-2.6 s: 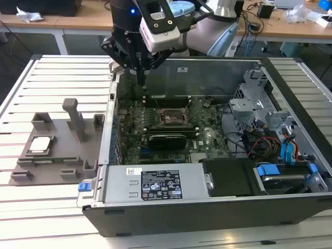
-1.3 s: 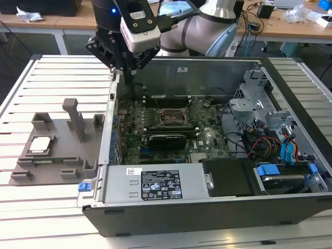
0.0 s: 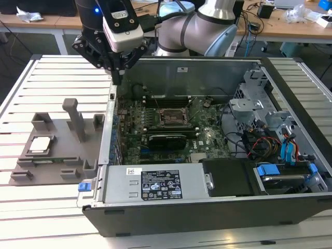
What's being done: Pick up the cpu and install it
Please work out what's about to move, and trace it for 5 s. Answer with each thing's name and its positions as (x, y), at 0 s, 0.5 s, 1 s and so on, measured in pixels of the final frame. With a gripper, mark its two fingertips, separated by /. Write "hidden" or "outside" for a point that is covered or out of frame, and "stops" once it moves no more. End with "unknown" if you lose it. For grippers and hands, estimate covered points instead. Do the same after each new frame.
gripper: (120, 84)/(120, 84) (116, 85)/(116, 85) (112, 85)/(112, 85) (109, 85)/(109, 85) (106, 85)/(105, 85) (102, 85)/(102, 85) (98, 85)/(98, 85) (92, 85)/(92, 85) (86, 85)/(86, 85) (82, 85)/(82, 85) (79, 85)/(79, 85)

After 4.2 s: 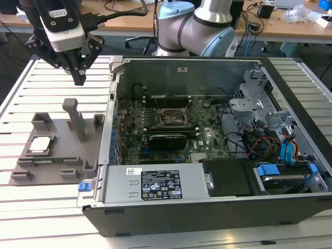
gripper: (84, 85)/(84, 85) (81, 85)/(80, 85) (78, 85)/(78, 85) (75, 85)/(75, 85) (72, 85)/(71, 85) (69, 85)/(68, 85) (64, 85)/(64, 85) (60, 85)/(60, 85) (56, 85)/(56, 85) (52, 85)/(52, 85) (48, 85)/(48, 85)

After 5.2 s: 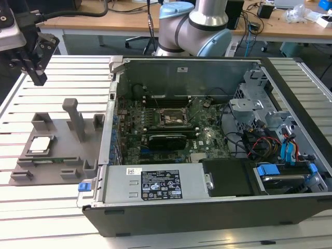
gripper: (46, 85)/(45, 85) (42, 85)/(41, 85) (37, 85)/(37, 85) (33, 86)/(33, 85) (29, 86)/(28, 86) (24, 86)/(24, 86) (19, 86)/(18, 86) (12, 86)/(12, 86) (6, 86)/(6, 86) stops

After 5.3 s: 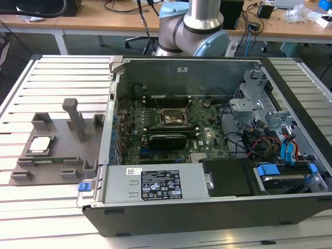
gripper: (4, 86)/(4, 86) (5, 86)/(3, 86) (15, 85)/outside (17, 85)/outside (17, 85)/outside (15, 89)/outside (15, 89)/outside (15, 90)/outside (16, 91)/outside stops

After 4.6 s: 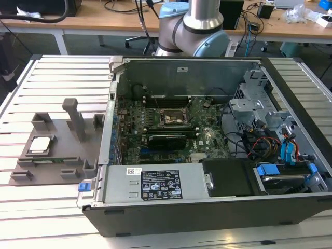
gripper: (17, 92)/outside (17, 93)/outside (17, 93)/outside (18, 94)/outside (18, 94)/outside (19, 95)/outside (19, 96)/outside (19, 96)/outside stops

